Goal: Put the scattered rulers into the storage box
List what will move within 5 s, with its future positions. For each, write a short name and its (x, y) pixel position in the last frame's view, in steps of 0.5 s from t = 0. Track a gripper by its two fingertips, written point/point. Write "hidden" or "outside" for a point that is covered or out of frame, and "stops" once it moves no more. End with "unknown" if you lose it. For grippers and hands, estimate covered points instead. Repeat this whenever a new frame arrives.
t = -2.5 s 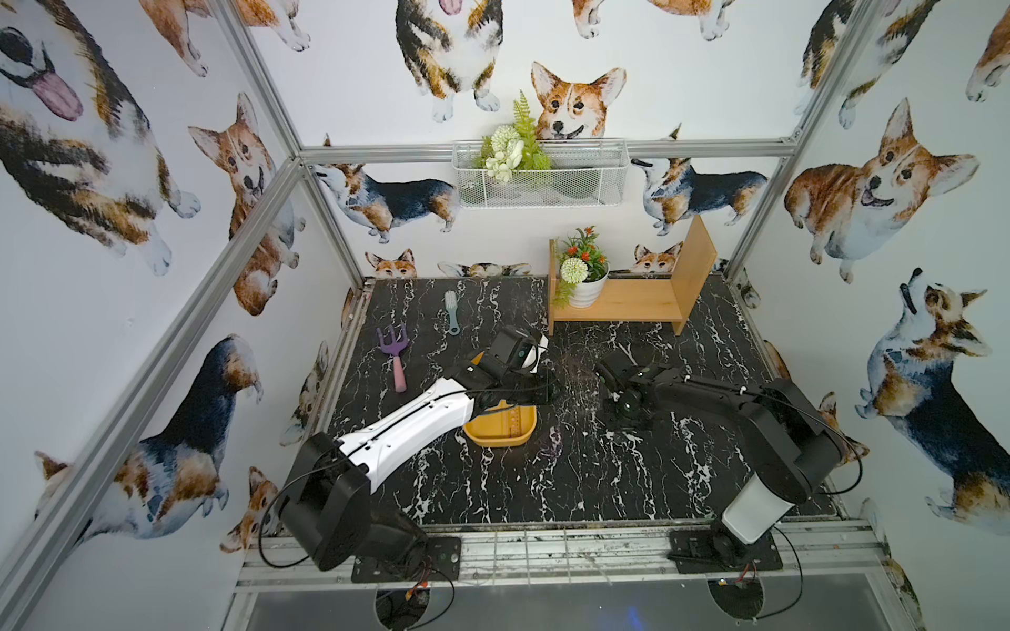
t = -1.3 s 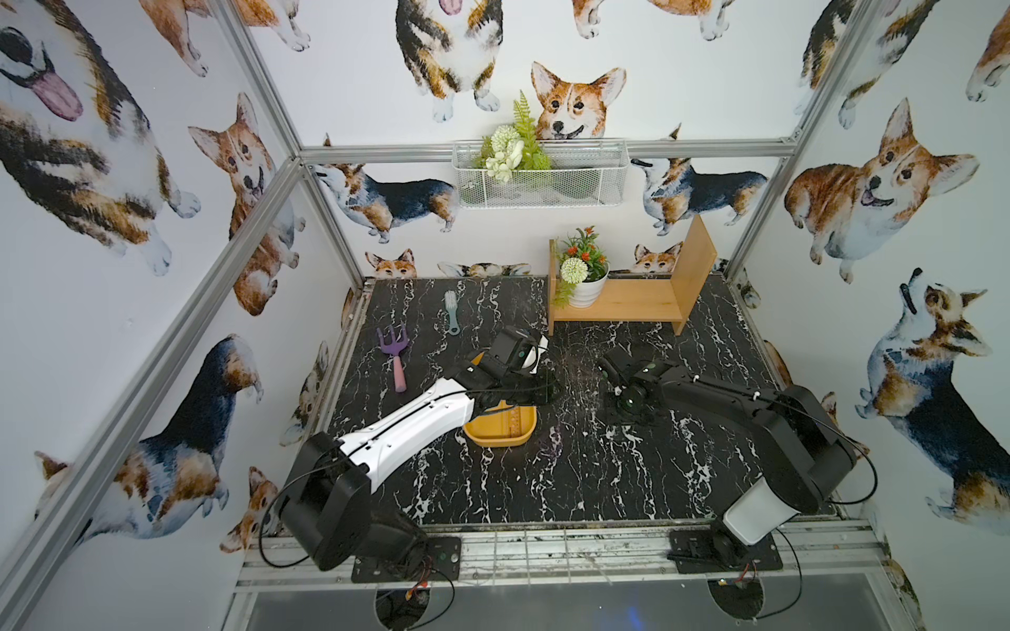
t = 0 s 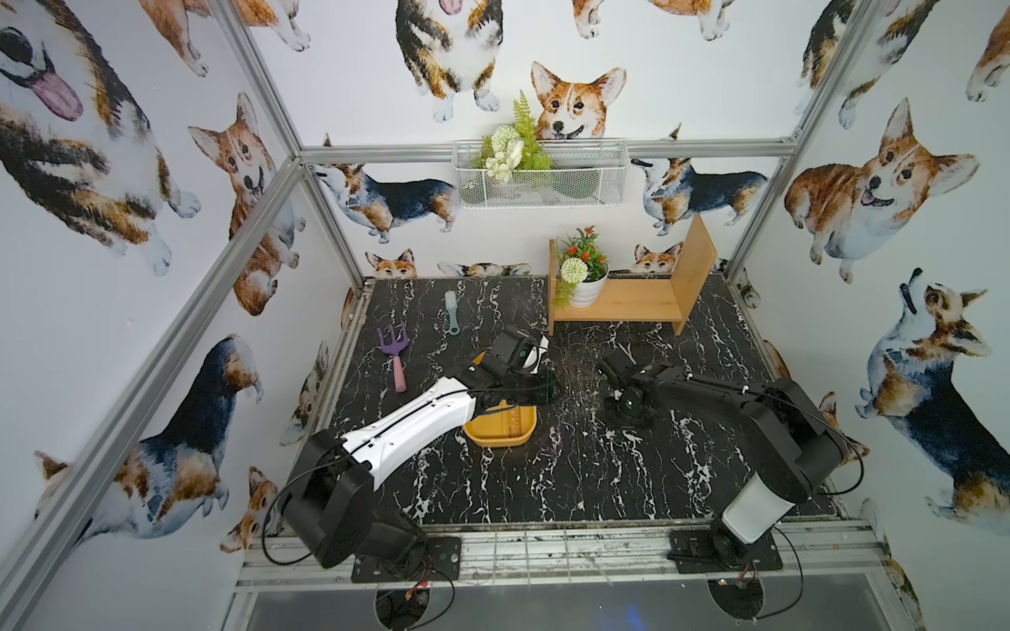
clear straight ruler: (614, 413) (614, 413) (615, 409) (630, 386) (629, 362) (604, 355) (578, 358) (571, 358) (557, 355) (541, 350) (517, 374)
left gripper: (559, 396)/(559, 386) (559, 397)/(559, 388) (560, 396)/(560, 386) (563, 389)/(563, 378) (565, 375)/(564, 362) (568, 361)/(566, 347) (574, 357)/(573, 344) (571, 353)/(570, 347) (556, 349)/(556, 344) (538, 345)/(538, 341) (516, 365)/(516, 360)
right gripper: (606, 418)/(606, 409) (606, 417)/(606, 410) (610, 415)/(610, 409) (628, 400)/(628, 395) (625, 383)/(625, 378) (597, 379)/(597, 374) (571, 382)/(571, 377) (566, 383)/(566, 377) (574, 378)/(574, 368) (585, 371)/(585, 357) (585, 378)/(585, 365)

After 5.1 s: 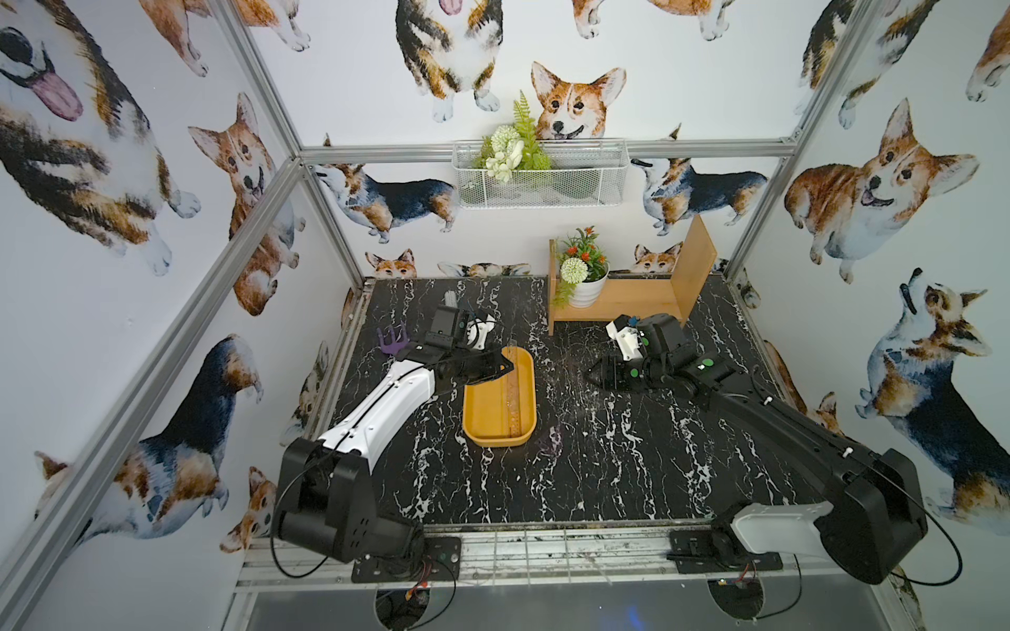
clear straight ruler: (513, 380) (513, 394) (514, 399) stops
left gripper: (513, 369)/(513, 364) (513, 386)/(513, 382) (518, 390)/(518, 385) (518, 393)/(518, 383) (513, 375)/(511, 364) (507, 364)/(505, 353) (510, 382)/(508, 371) stops
right gripper: (585, 380)/(585, 368) (587, 383)/(587, 371) (589, 386)/(589, 374) (589, 386)/(589, 374) (590, 388)/(590, 375) (584, 401)/(584, 388) (571, 409)/(571, 398) (566, 406)/(566, 396) (562, 404)/(562, 395) (563, 408)/(563, 398) (572, 419)/(572, 409)

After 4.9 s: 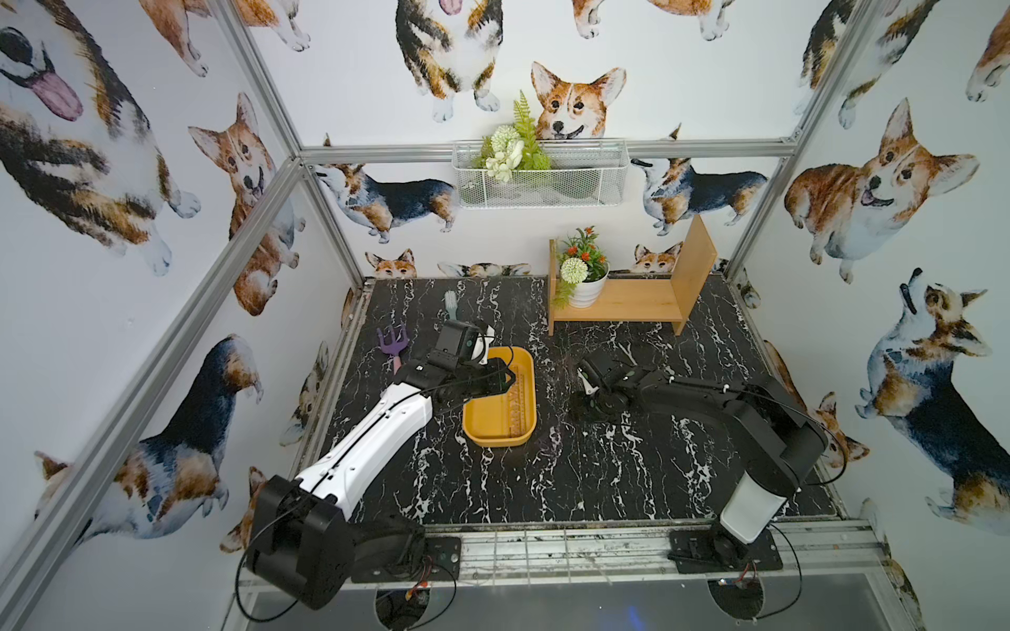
left gripper: (514, 383)/(513, 372) (527, 386)/(526, 375) (553, 394)/(553, 383) (571, 402)/(571, 392) (559, 405)/(559, 396) (552, 403)/(552, 393) (560, 409)/(560, 400) (568, 418)/(568, 409) (577, 419)/(577, 409) (585, 419)/(585, 410) (592, 418)/(591, 409)
right gripper: (570, 416)/(570, 407) (582, 428)/(582, 418) (595, 433)/(595, 424) (608, 426)/(608, 416) (608, 419)/(608, 409) (600, 417)/(600, 408) stops

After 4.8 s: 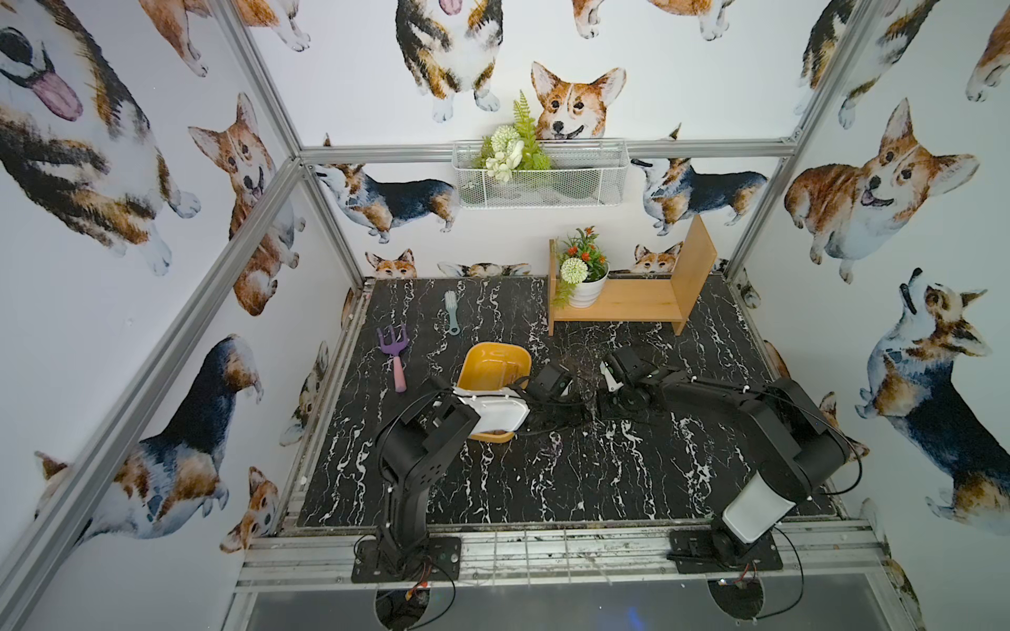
left gripper: (590, 420)/(590, 410) (593, 416)/(592, 407) (591, 410)/(589, 400) (581, 406)/(580, 395) (568, 415)/(568, 406) (562, 423)/(562, 413) (561, 426)/(561, 416) (564, 426)/(564, 416) (574, 424)/(574, 414) (584, 421)/(584, 411) (591, 417)/(590, 407)

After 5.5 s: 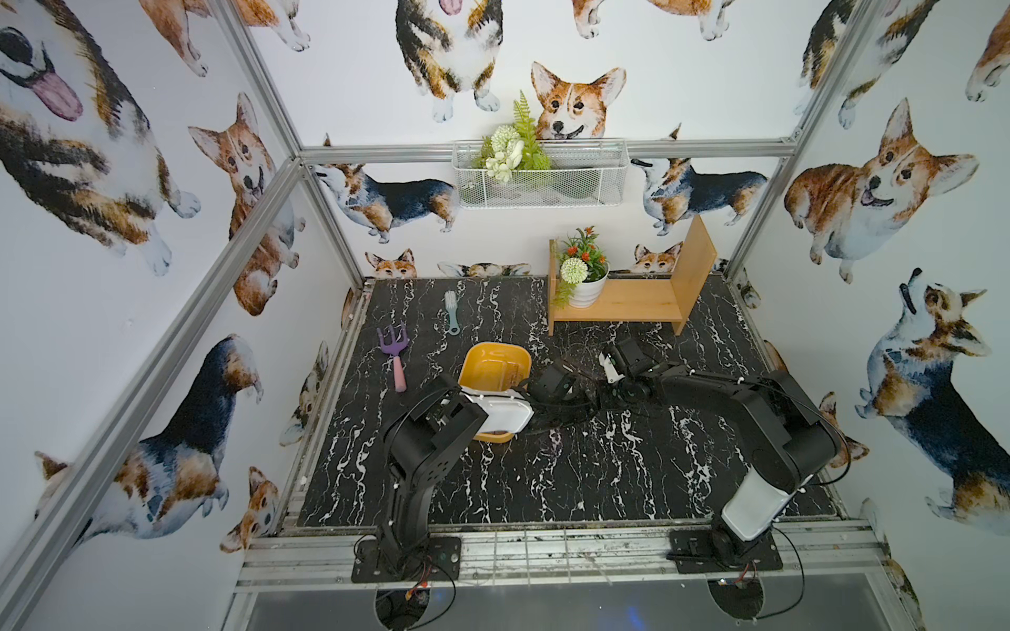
tinted transparent ruler: (593, 405) (592, 405) (592, 405) (592, 405) (592, 405) (593, 405) (597, 404) (601, 404) (604, 400) (596, 376) (568, 361)
left gripper: (597, 413)/(595, 404) (576, 407)/(576, 398) (572, 409)/(572, 400) (572, 412)/(572, 403) (574, 414)/(574, 405) (581, 417)/(581, 408) (593, 414)/(592, 406) (602, 413)/(601, 406) (603, 409)/(603, 404) (596, 383)/(596, 378) (568, 368)/(568, 363)
right gripper: (600, 404)/(600, 394) (601, 405)/(601, 396) (599, 408)/(599, 399) (598, 411)/(598, 402) (598, 410)/(598, 400) (600, 408)/(600, 399) (603, 407)/(603, 397) (606, 404)/(606, 395) (614, 398)/(614, 387) (628, 374)/(628, 362) (630, 358)/(630, 344)

